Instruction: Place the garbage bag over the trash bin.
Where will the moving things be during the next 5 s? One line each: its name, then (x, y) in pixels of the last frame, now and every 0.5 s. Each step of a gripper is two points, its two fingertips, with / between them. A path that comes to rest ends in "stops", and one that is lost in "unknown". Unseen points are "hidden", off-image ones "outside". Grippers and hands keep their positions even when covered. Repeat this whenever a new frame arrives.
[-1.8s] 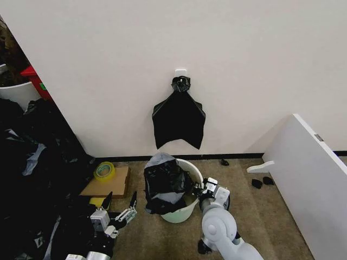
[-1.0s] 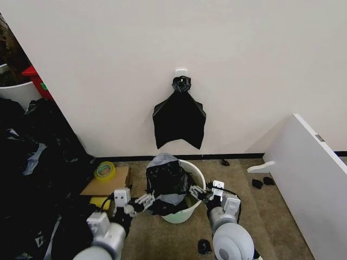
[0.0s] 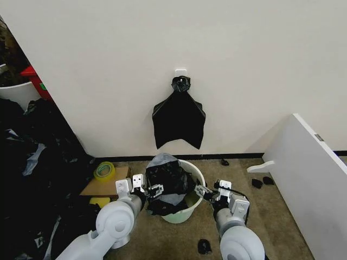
black garbage bag: (169, 185) (168, 186) (168, 188) (167, 185) (165, 178) (172, 184) (172, 188) (171, 187) (172, 189) (171, 187) (172, 178)
pale green trash bin: (177, 191) (177, 191) (177, 191) (176, 185) (174, 176) (182, 183) (182, 188) (182, 187) (183, 189) (181, 188) (178, 186)
robot's left gripper: (145, 188)/(162, 184) (147, 191)/(163, 187) (150, 190)/(158, 188) (154, 190)/(155, 189) (150, 176)/(151, 176) (155, 177)/(156, 177) (155, 179)/(156, 178) (155, 178)/(156, 178) (156, 178)/(157, 178) (155, 178)/(156, 178) (147, 175)/(148, 175)
robot's right gripper: (219, 184)/(198, 180) (219, 186)/(198, 181) (218, 187)/(198, 182) (219, 186)/(198, 181) (217, 179)/(195, 174) (198, 183)/(178, 178) (198, 189)/(179, 184) (197, 192)/(179, 185) (187, 190)/(179, 187) (183, 188)/(182, 188) (193, 163)/(192, 163)

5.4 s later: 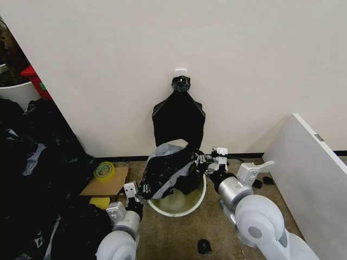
black garbage bag: (173, 171) (173, 173) (173, 174) (174, 176) (176, 178) (180, 181) (185, 183) (187, 184) (190, 183) (196, 181) (202, 183)
pale green trash bin: (175, 184) (174, 182) (174, 181) (173, 179) (175, 180) (178, 181) (182, 184) (184, 187) (186, 191) (189, 199) (194, 204)
robot's left gripper: (148, 178)/(149, 178) (153, 177)/(154, 177) (147, 176)/(148, 175) (146, 173)/(146, 172) (147, 170)/(147, 170) (152, 172)/(153, 172) (154, 172)/(155, 172) (155, 173)/(156, 173) (157, 175)/(158, 175) (165, 183)/(166, 183) (169, 179)/(170, 180)
robot's right gripper: (193, 149)/(193, 149) (206, 148)/(206, 148) (216, 157)/(216, 157) (205, 181)/(204, 181) (218, 159)/(204, 165) (211, 158)/(193, 172) (210, 162)/(203, 168) (207, 162)/(206, 162) (204, 153)/(204, 153) (207, 146)/(207, 146) (224, 155)/(224, 155)

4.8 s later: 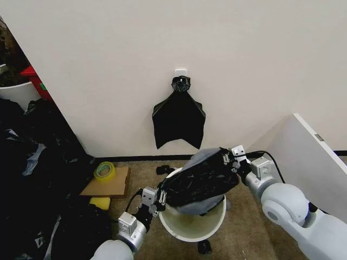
black garbage bag: (201, 182) (204, 185) (193, 181) (182, 176) (183, 175) (184, 175) (184, 176) (184, 177) (185, 176) (184, 178) (182, 181)
pale green trash bin: (192, 204) (196, 204) (188, 195) (179, 187) (180, 186) (180, 185) (180, 182) (179, 179) (180, 179) stops
robot's left gripper: (167, 182)/(168, 182) (171, 179)/(172, 179) (156, 170)/(157, 170) (151, 172)/(152, 171) (152, 172)/(153, 171) (153, 171)/(154, 171) (152, 169)/(153, 169) (150, 168)/(151, 167) (152, 169)/(152, 168) stops
robot's right gripper: (218, 147)/(217, 147) (221, 157)/(221, 157) (222, 164)/(218, 165) (232, 162)/(216, 161) (223, 188)/(202, 183) (213, 187)/(203, 184) (210, 189)/(210, 189) (215, 206)/(215, 206) (192, 217)/(192, 217) (175, 224)/(175, 224) (179, 226)/(179, 226)

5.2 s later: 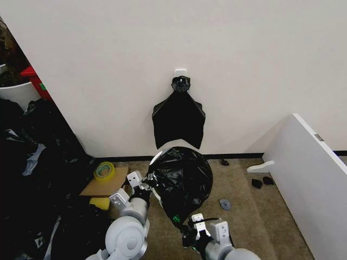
black garbage bag: (182, 182) (181, 184) (176, 178) (172, 173) (178, 180) (187, 192) (193, 199) (196, 206) (197, 208) (198, 210) (198, 211)
pale green trash bin: (181, 181) (180, 182) (175, 177) (172, 174) (177, 180) (186, 190) (192, 197) (195, 204) (196, 206) (197, 209) (198, 211)
robot's left gripper: (153, 170)/(154, 169) (153, 170)/(154, 170) (147, 166)/(148, 165) (143, 163)/(144, 163) (151, 165)/(152, 165) (161, 171)/(162, 171) (169, 176)/(170, 176) (171, 179)/(172, 179) (172, 180)/(173, 180) stops
robot's right gripper: (177, 229)/(176, 229) (171, 229)/(171, 229) (180, 220)/(173, 222) (204, 217)/(185, 222) (214, 181)/(193, 192) (215, 151)/(196, 172) (213, 152)/(197, 173) (204, 159)/(192, 176) (197, 164)/(191, 175) (194, 168)/(194, 169) (192, 164)/(192, 164)

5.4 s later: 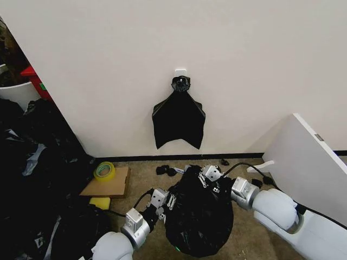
black garbage bag: (199, 213) (197, 213) (195, 212) (192, 212) (188, 200) (183, 188) (180, 179) (183, 180) (186, 183) (188, 186) (185, 184)
pale green trash bin: (198, 213) (196, 212) (194, 212) (191, 211) (187, 201) (183, 191) (181, 183) (184, 185) (186, 187) (188, 187) (185, 185)
robot's left gripper: (179, 186)/(180, 187) (181, 188)/(182, 188) (180, 186)/(180, 187) (174, 184)/(174, 185) (156, 172)/(157, 172) (154, 176)/(155, 175) (152, 172)/(153, 172) (157, 174)/(158, 174) (159, 175)/(159, 175) (159, 175)/(160, 174) (155, 172)/(156, 171)
robot's right gripper: (190, 167)/(190, 167) (197, 173)/(196, 173) (204, 170)/(200, 177) (210, 161)/(199, 178) (223, 151)/(205, 159) (236, 179)/(217, 181) (214, 206)/(194, 214) (201, 212)/(185, 219) (190, 215)/(185, 217) (192, 224)/(192, 224) (200, 223)/(193, 226)

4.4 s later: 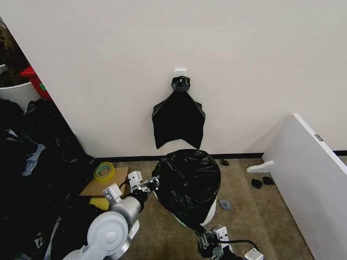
black garbage bag: (188, 186) (185, 184) (182, 183) (186, 186) (195, 192) (204, 198) (207, 202) (207, 201) (210, 205) (212, 208) (213, 209)
pale green trash bin: (188, 188) (185, 185) (183, 183) (187, 186) (195, 192) (204, 198) (207, 201) (207, 201) (210, 204) (212, 208) (213, 209)
robot's left gripper: (159, 175)/(160, 174) (157, 173)/(158, 173) (152, 169)/(152, 169) (158, 169)/(159, 169) (170, 175)/(171, 175) (184, 177)/(185, 178) (183, 178)/(184, 178) (181, 176)/(182, 177) (185, 179)/(186, 179) (187, 180)/(188, 181) (189, 182)/(190, 183)
robot's right gripper: (192, 224)/(192, 224) (196, 225)/(192, 227) (221, 216)/(204, 221) (226, 199)/(218, 200) (213, 183)/(213, 183) (194, 190)/(194, 190) (191, 191)/(191, 191) (195, 192)/(195, 192) (194, 197)/(194, 197) (192, 198)/(192, 198) (190, 196)/(190, 196)

